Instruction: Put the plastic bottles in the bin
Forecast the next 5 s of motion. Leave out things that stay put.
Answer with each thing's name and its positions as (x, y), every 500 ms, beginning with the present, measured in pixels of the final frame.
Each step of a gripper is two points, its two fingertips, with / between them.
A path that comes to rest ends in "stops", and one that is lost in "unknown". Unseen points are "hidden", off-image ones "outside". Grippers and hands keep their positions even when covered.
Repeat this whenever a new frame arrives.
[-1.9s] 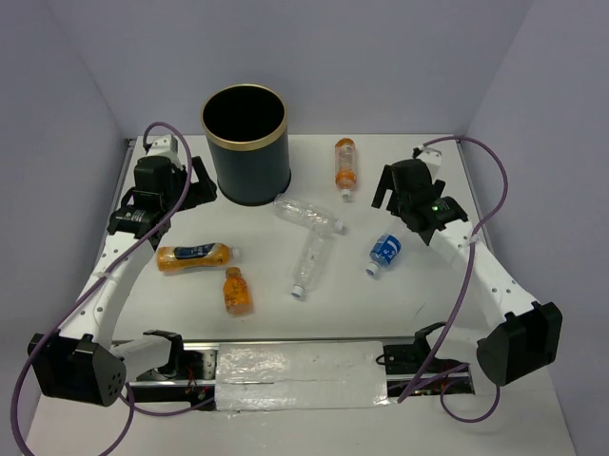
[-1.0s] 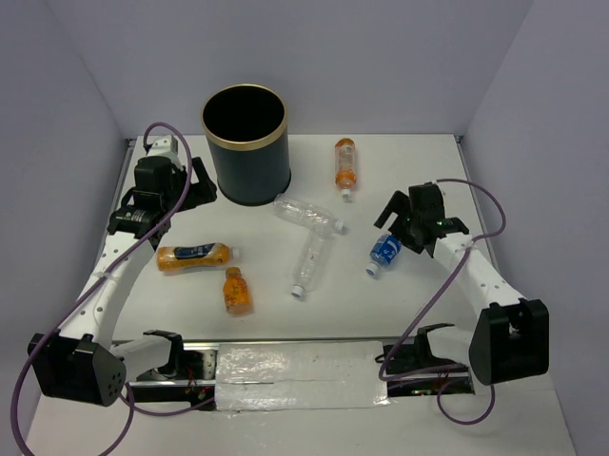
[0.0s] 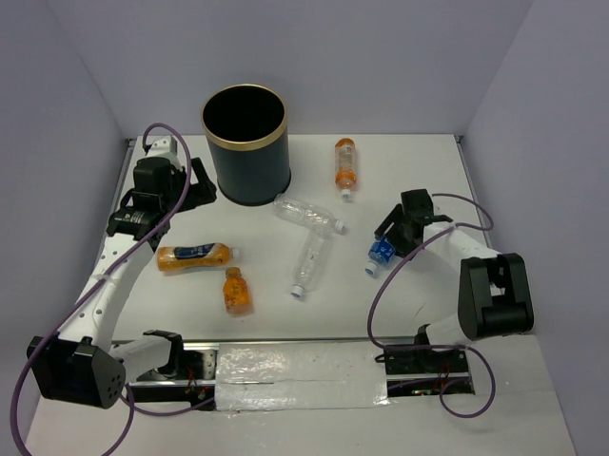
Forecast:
clear bottle with blue label: (384, 248) (364, 178) (329, 109) (279, 87) (259, 110) (241, 129) (237, 139) stops
orange bottle with navy label: (196, 256) (196, 256) (196, 256) (196, 256) (196, 256) (196, 256) (196, 256) (196, 256) (195, 256) (186, 231) (160, 114)
robot's left gripper: (183, 194)/(214, 186) (182, 197)/(213, 189) (175, 199)/(207, 188) (167, 216)/(198, 200) (165, 244)/(191, 221) (170, 257)/(186, 227) (186, 264)/(191, 232) (187, 265)/(189, 234) (198, 270)/(200, 242) (186, 250)/(187, 234) (129, 119)/(141, 102)
robot's right gripper: (378, 237)/(396, 253) (375, 223)/(393, 237) (318, 99)/(341, 110) (254, 74)/(278, 80) (235, 89)/(266, 93) (259, 73)/(295, 73) (304, 116)/(341, 115) (305, 137)/(341, 138) (314, 150)/(349, 151) (322, 153)/(358, 156) (349, 165)/(384, 171)

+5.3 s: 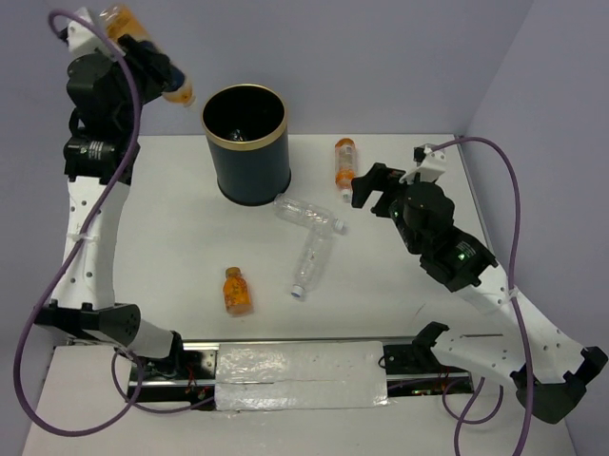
orange bottle with navy label: (147, 54) (219, 47) (242, 93) (248, 123) stops
clear plastic bottle: (310, 263) (310, 263) (310, 263) (310, 263) (310, 263) (310, 263) (309, 252) (301, 175) (280, 70) (262, 84) (264, 104)
robot's left gripper: (147, 66)/(166, 56) (211, 52)/(230, 49) (233, 88)/(252, 87) (229, 95)/(263, 93) (186, 192)/(221, 183) (175, 230)/(207, 216) (178, 228)/(209, 213) (155, 230)/(184, 210) (156, 227)/(187, 208) (160, 236)/(190, 218) (163, 239)/(193, 221)
robot's right gripper: (354, 179)/(390, 185) (350, 197)/(384, 202) (362, 209)/(395, 217) (359, 213)/(393, 221) (329, 244)/(359, 250) (298, 259)/(325, 267) (300, 260)/(316, 264) (293, 179)/(315, 179) (264, 77)/(290, 76) (248, 87)/(272, 86) (243, 100)/(277, 97)

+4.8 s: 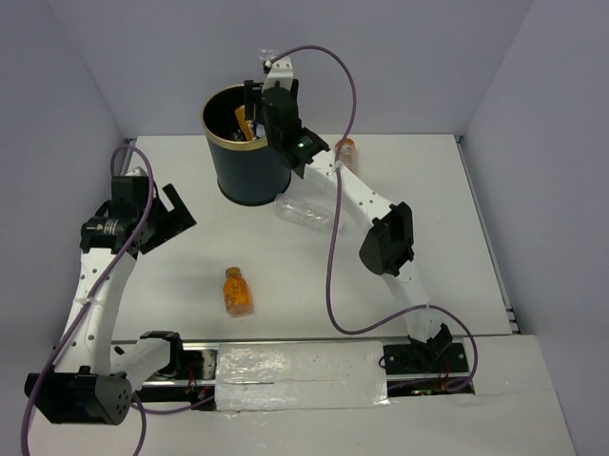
clear plastic bottle: (265, 92) (261, 133) (226, 137) stops
clear bottle with orange label: (345, 168) (345, 168) (345, 168) (346, 168) (349, 169) (332, 106) (286, 69) (267, 87) (255, 111) (252, 134) (252, 134)
robot's left gripper: (163, 239)/(193, 221) (163, 239)/(193, 221) (164, 237)/(194, 219) (163, 233)/(193, 217) (161, 227)/(191, 210) (160, 234)/(190, 216) (158, 235)/(189, 218) (159, 242)/(190, 225) (158, 244)/(189, 226) (160, 243)/(190, 225) (177, 246)/(206, 230)
robot's right gripper: (250, 97)/(278, 96) (258, 87)/(295, 86) (347, 125)/(375, 135) (341, 165)/(367, 174) (337, 169)/(352, 175) (317, 101)/(337, 106) (268, 74)/(288, 80) (254, 86)/(274, 91) (240, 95)/(270, 100) (284, 57)/(325, 61) (307, 215)/(336, 206)

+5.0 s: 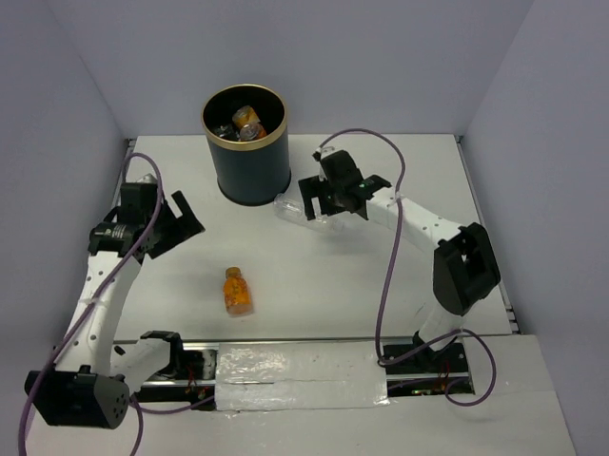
clear plastic bottle: (308, 214) (306, 213) (306, 214) (309, 226) (305, 180) (296, 75) (270, 66) (259, 74) (237, 109) stops
robot's left gripper: (174, 245)/(203, 228) (188, 261)/(218, 245) (188, 260)/(217, 244) (188, 259)/(218, 243) (188, 258)/(217, 242) (187, 257)/(217, 241) (189, 258)/(219, 242) (188, 260)/(218, 244) (188, 262)/(218, 246) (191, 261)/(220, 245) (213, 277)/(244, 264)
robot's right gripper: (306, 212)/(335, 203) (301, 212)/(327, 199) (292, 217)/(315, 202) (296, 236)/(316, 223) (296, 200)/(314, 189) (281, 74)/(306, 76) (251, 69)/(273, 75) (244, 73)/(265, 78) (228, 81)/(258, 86) (236, 55)/(272, 55) (306, 131)/(343, 130)

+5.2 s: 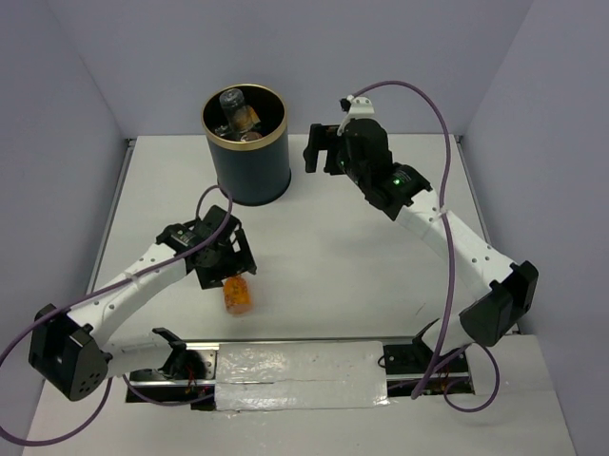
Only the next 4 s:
small orange juice bottle: (236, 292) (236, 292) (235, 291) (230, 242) (226, 113) (252, 95) (266, 115) (267, 121) (267, 121)
robot's left gripper: (222, 283)/(253, 270) (218, 294)/(248, 280) (221, 299)/(247, 288) (221, 274)/(246, 263) (214, 123)/(242, 112) (239, 96)/(265, 89) (250, 106)/(280, 100) (206, 102)/(244, 96) unknown
robot's right gripper: (306, 152)/(340, 150) (309, 159)/(344, 157) (308, 164)/(342, 163) (310, 164)/(344, 164) (366, 168)/(402, 173) (382, 197)/(416, 206) (379, 209)/(413, 218) (381, 208)/(418, 219) unknown

